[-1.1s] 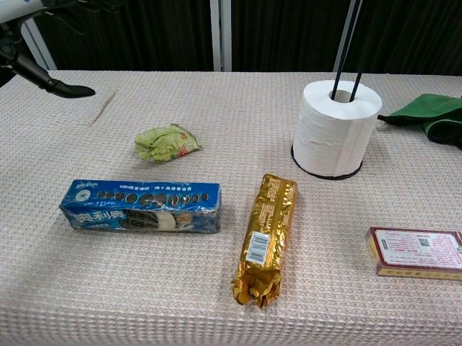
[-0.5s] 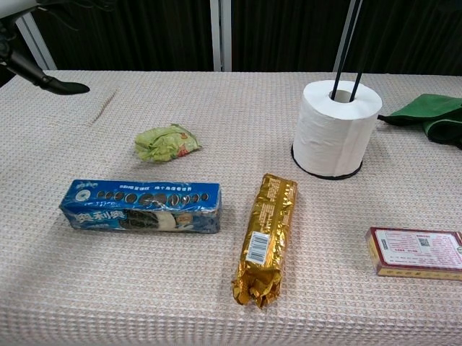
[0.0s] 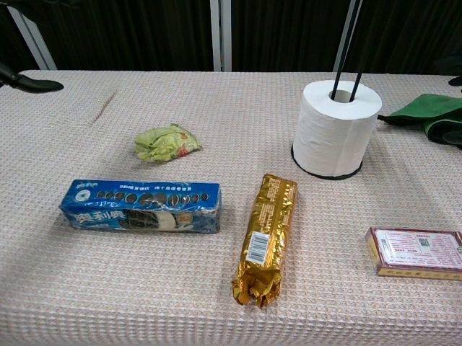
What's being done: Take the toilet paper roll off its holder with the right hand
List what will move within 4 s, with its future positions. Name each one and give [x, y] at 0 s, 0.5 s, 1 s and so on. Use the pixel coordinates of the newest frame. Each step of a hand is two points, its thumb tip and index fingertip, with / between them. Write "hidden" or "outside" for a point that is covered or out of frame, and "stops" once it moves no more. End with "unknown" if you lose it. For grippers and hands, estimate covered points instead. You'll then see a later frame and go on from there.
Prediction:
white toilet paper roll: [336, 128] [336, 128] [335, 128] [337, 117] [359, 51] [406, 0] [457, 25] [443, 132] [420, 164]
black wire roll holder: [338, 105] [338, 105] [337, 105] [337, 105] [330, 103] [320, 102] stops
left robot hand: [62, 87]/[78, 5] [27, 93]/[38, 7] [17, 93]/[28, 8] [18, 94]/[30, 9] [15, 90]/[27, 5] [14, 90]/[25, 4] [18, 95]/[28, 10] [29, 107]/[42, 23] [19, 104]/[30, 20]
right robot hand: [444, 138]/[436, 65] [386, 136]/[381, 75] [354, 134]/[349, 79] [355, 114]/[349, 69] [365, 81]/[362, 32] outside outside outside [458, 168]/[439, 95]

